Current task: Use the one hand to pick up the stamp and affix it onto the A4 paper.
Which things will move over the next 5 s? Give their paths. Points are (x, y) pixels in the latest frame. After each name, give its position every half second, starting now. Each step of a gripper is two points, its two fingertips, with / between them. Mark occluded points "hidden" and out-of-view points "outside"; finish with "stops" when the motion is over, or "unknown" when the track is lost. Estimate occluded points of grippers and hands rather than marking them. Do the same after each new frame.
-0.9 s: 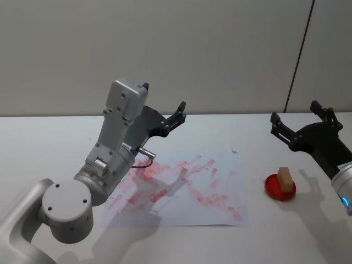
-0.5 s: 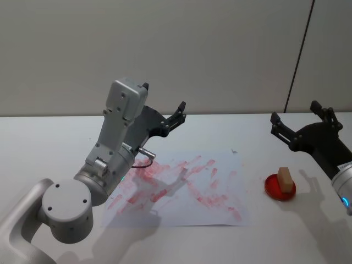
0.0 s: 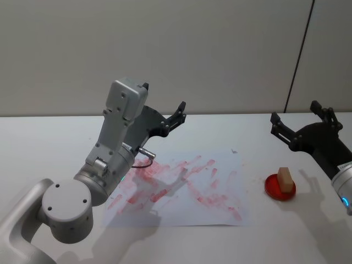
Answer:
wooden stamp: (285, 180) (285, 180) (285, 180) (285, 180) (285, 180) (285, 180) (285, 180) (285, 180) (276, 169) (266, 155) (250, 142)
robot's right gripper: (273, 118)/(310, 107) (279, 125)/(316, 113) (299, 161)/(338, 153) (297, 182)/(336, 175) (286, 185)/(322, 178) (276, 181)/(311, 173) (270, 175)/(299, 167) (275, 171)/(288, 167) (278, 169)/(285, 168) (273, 155)/(280, 153) (244, 131)/(250, 128)

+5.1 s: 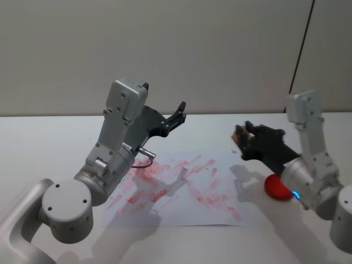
wooden stamp: (242, 139) (206, 155) (190, 178) (189, 179) (202, 170) (235, 152) (262, 157) (274, 167) (278, 173) (280, 176) (281, 178)
robot's right gripper: (236, 130)/(242, 127) (199, 150)/(204, 146) (182, 175)/(187, 170) (181, 179)/(186, 174) (187, 154)/(192, 150) (231, 139)/(237, 136) (260, 150)/(266, 146) (270, 160)/(276, 157) (274, 166)/(280, 163) (274, 167)/(280, 164) (266, 171)/(286, 160)

